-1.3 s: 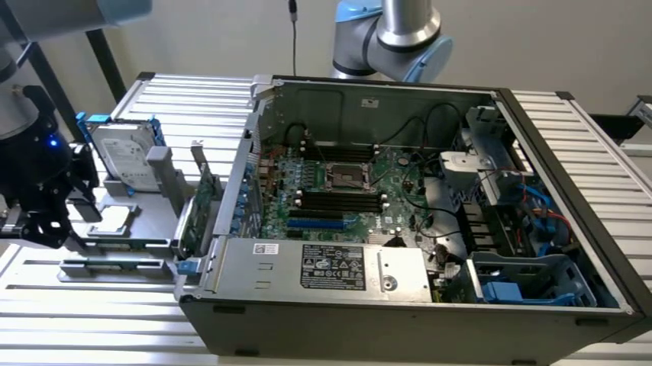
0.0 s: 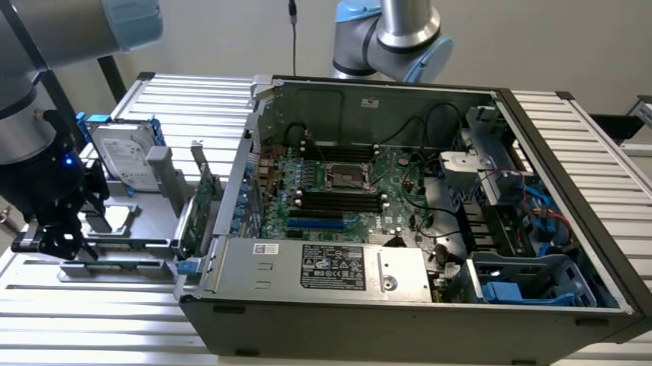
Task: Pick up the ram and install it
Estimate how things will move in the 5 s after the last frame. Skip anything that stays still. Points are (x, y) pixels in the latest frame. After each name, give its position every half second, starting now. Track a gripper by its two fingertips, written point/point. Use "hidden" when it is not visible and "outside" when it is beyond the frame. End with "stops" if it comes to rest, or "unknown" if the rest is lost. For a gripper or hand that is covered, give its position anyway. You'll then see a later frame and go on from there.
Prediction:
gripper: (102, 233)/(88, 259) (103, 234)/(89, 260) (103, 234)/(89, 260) (104, 235)/(90, 261) (104, 236)/(91, 262) (104, 236)/(91, 262) (104, 237)/(91, 263) (104, 239)/(91, 265) (106, 243)/(93, 269) (109, 247)/(96, 273) (111, 250)/(99, 276)

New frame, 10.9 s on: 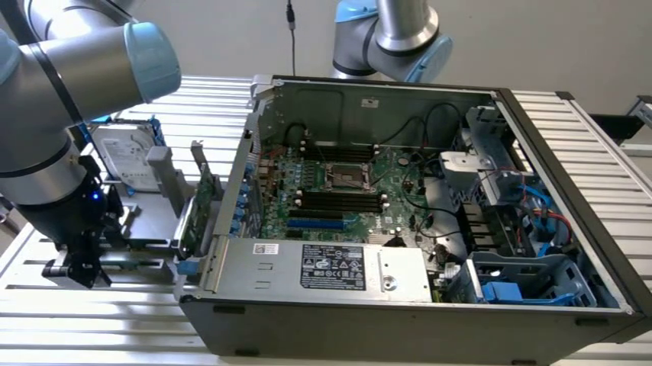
gripper: (118, 249)/(102, 285) (117, 252)/(104, 283) (116, 255)/(105, 281) (115, 261)/(108, 276) (114, 264)/(110, 273) stops

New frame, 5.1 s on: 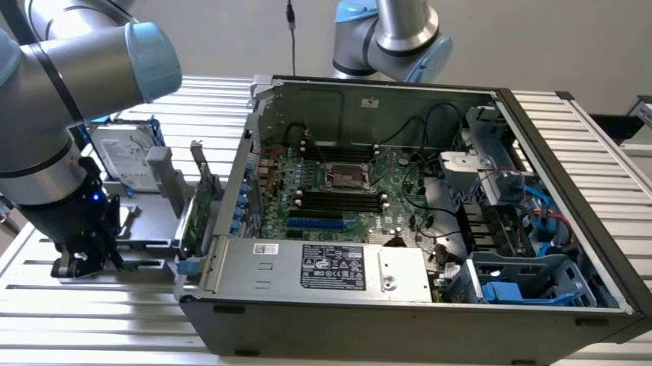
green RAM stick: (113, 266) (112, 265) (111, 262) (107, 257) (103, 251) (99, 245) (95, 236) (91, 227) (91, 212) (91, 195) (91, 179)
gripper: (113, 267)/(111, 269) (112, 266)/(111, 268) (111, 264)/(109, 267) (108, 260)/(107, 262) (103, 253)/(102, 256) (99, 247)/(97, 249) (93, 237)/(91, 240) (90, 226)/(89, 229) (89, 213)/(88, 216) (91, 197)/(89, 199) (93, 178)/(91, 180)

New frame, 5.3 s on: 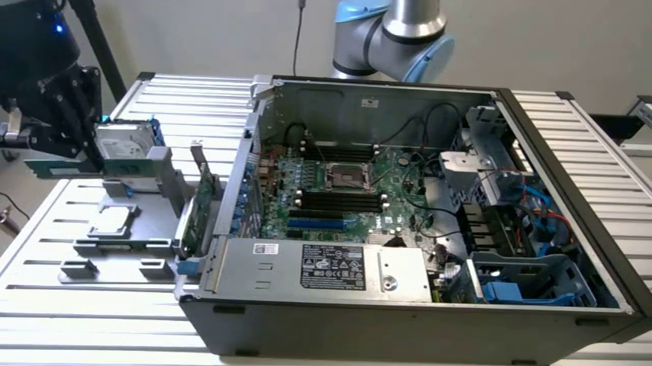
green RAM stick: (91, 169) (105, 161) (119, 153) (136, 148) (157, 148) (178, 148) (200, 147) (221, 147) (242, 147) (262, 143) (276, 137)
gripper: (95, 167)/(93, 169) (101, 152)/(100, 154) (118, 146)/(117, 148) (139, 144)/(137, 147) (160, 144)/(159, 146) (181, 144)/(180, 146) (202, 144)/(201, 147) (223, 145)/(222, 147) (244, 144)/(243, 147) (264, 141)/(263, 143) (279, 135)/(279, 137)

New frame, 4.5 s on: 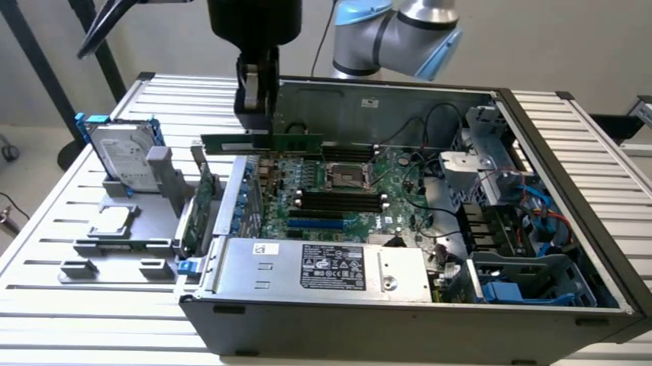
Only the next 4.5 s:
green RAM stick: (262, 143) (276, 137) (291, 131) (305, 126) (319, 128) (334, 131) (345, 134) (346, 136) (347, 139) (347, 141)
gripper: (264, 141)/(263, 143) (279, 135)/(279, 137) (291, 128)/(291, 130) (304, 123)/(304, 125) (319, 124)/(319, 126) (334, 127)/(335, 129) (346, 132)/(347, 134) (349, 137)/(349, 139) stops

